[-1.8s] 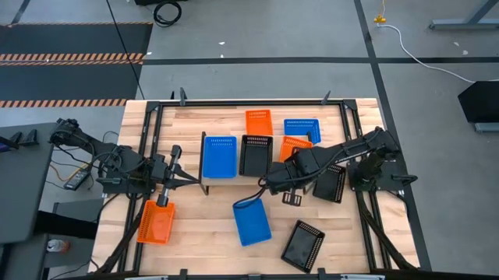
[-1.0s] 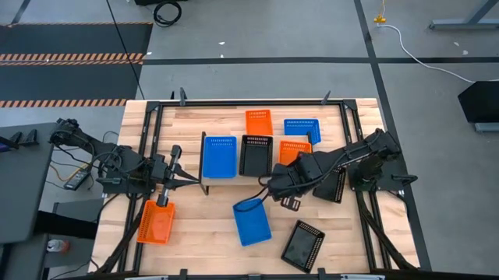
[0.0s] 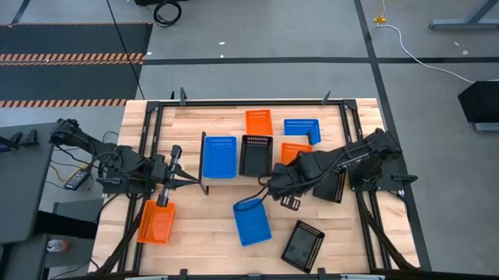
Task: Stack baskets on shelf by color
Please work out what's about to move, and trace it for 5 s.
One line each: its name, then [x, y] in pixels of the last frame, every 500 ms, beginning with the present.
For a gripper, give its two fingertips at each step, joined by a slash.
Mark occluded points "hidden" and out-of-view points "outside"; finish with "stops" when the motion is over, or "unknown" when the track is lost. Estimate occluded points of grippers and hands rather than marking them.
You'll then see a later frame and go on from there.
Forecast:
robot's right gripper: [291, 186]/[294, 179] [289, 180]/[292, 173] [288, 179]/[292, 169] [288, 180]/[292, 168] [289, 183]/[292, 171] [289, 183]/[293, 171] [287, 183]/[291, 171] [284, 184]/[288, 171] [284, 185]/[289, 172] stops

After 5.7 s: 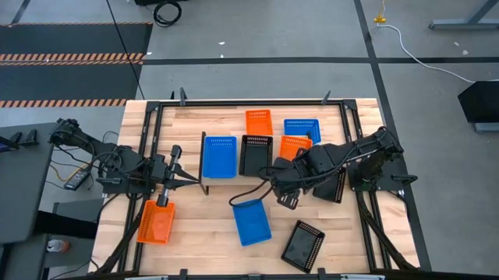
robot's left gripper: [199, 181]/[198, 183] [199, 181]/[198, 183] [199, 181]/[198, 183] [198, 179]/[198, 181] [201, 184]/[200, 186] [221, 217]/[218, 226] [223, 212]/[220, 223] [210, 202]/[207, 214] [200, 203]/[197, 213] [196, 209]/[193, 219] [196, 209]/[193, 218]
robot's right gripper: [285, 188]/[290, 177] [287, 189]/[292, 177] [267, 196]/[268, 182] [276, 227]/[273, 213] [275, 234]/[273, 221] [279, 246]/[278, 233] [267, 247]/[265, 236] [260, 244]/[259, 238] [250, 245]/[250, 243] [254, 249]/[251, 241] [256, 245]/[254, 240]

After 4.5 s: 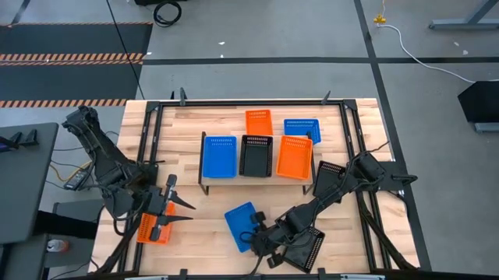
blue plastic basket: [246, 226] [245, 225] [235, 234] [230, 220] [230, 200] [223, 191] [221, 170] [219, 150] [219, 145] [220, 149] [221, 154]
robot's left gripper: [196, 209]/[193, 219] [196, 209]/[193, 218] [196, 206]/[194, 215] [196, 205]/[194, 215] [197, 187]/[197, 196] [196, 186]/[197, 196] [196, 187]/[196, 198] [194, 188]/[194, 199] [179, 193]/[179, 204] stops
robot's right gripper: [254, 249]/[251, 241] [256, 245]/[254, 240] [245, 251]/[245, 250] [240, 241]/[240, 241] [238, 221]/[238, 220] [229, 213]/[229, 212] [225, 192]/[225, 191] [221, 171]/[221, 170] [221, 165]/[221, 164] [222, 169]/[222, 166] [219, 173]/[220, 165]

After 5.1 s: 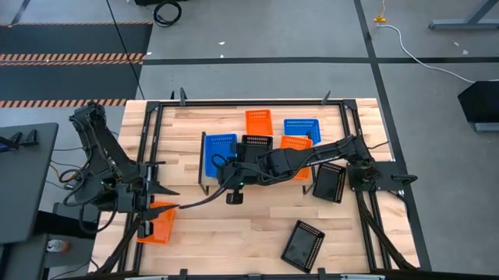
orange plastic basket: [156, 222] [156, 222] [156, 222] [156, 222] [156, 222] [156, 222] [156, 222] [160, 215] [167, 202] [178, 204] [190, 233]
robot's left gripper: [179, 195]/[179, 205] [178, 186]/[179, 196] [179, 215]/[177, 225] [181, 215]/[179, 223] [157, 226]/[155, 233] [154, 239]/[152, 249] [157, 238]/[156, 248] [163, 239]/[163, 239] [171, 223]/[171, 223] [180, 215]/[179, 215] [188, 236]/[187, 236]
robot's right gripper: [219, 176]/[220, 167] [227, 213]/[227, 204] [244, 244]/[244, 234] [253, 250]/[254, 241] [260, 255]/[261, 246] [259, 256]/[260, 247] [260, 257]/[260, 248] [259, 256]/[260, 247] [263, 257]/[263, 248] [266, 254]/[266, 245] [259, 242]/[257, 233]

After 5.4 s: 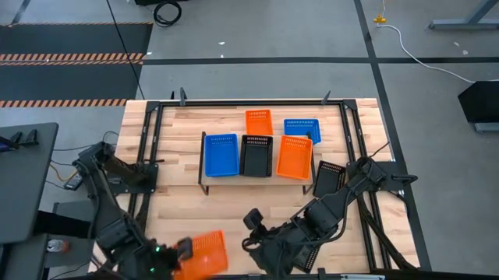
orange plastic basket: [199, 257] [209, 275] [216, 276] [219, 275] [223, 265] [229, 241] [250, 207] [272, 174] [290, 147] [294, 148] [294, 153]
robot's left gripper: [181, 270]/[180, 270] outside outside outside [211, 263]/[200, 271] [209, 223]/[202, 236] [193, 219]/[188, 230] [201, 224]/[197, 235] [216, 217]/[216, 226] [221, 220]/[222, 229] [221, 221]/[221, 230]
robot's right gripper: [250, 255]/[245, 247] outside outside outside [242, 278]/[242, 278] [236, 252]/[236, 252] [230, 192]/[230, 192] [273, 156]/[273, 156] [285, 172]/[285, 171] [289, 171]/[289, 171] [289, 176]/[290, 172]

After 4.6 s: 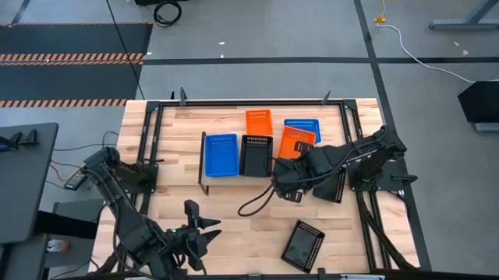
orange plastic basket: [295, 149] [294, 154] [294, 155] [295, 156] [293, 157] stops
robot's left gripper: [221, 221]/[221, 230] [221, 221]/[221, 230] [221, 222]/[221, 231] [220, 223]/[221, 232] [220, 223]/[221, 232] [220, 223]/[221, 232] [220, 224]/[220, 233] [225, 206]/[224, 213] [232, 197]/[232, 201] [248, 187]/[248, 190] [255, 196]/[254, 196]
robot's right gripper: [289, 172]/[289, 171] [290, 177]/[290, 173] [298, 179]/[299, 172] [300, 183]/[301, 178] [299, 180]/[299, 175] [299, 181]/[299, 175] [300, 183]/[301, 178] [289, 183]/[290, 178] [292, 210]/[293, 203] [306, 240]/[308, 234] [315, 249]/[319, 246]

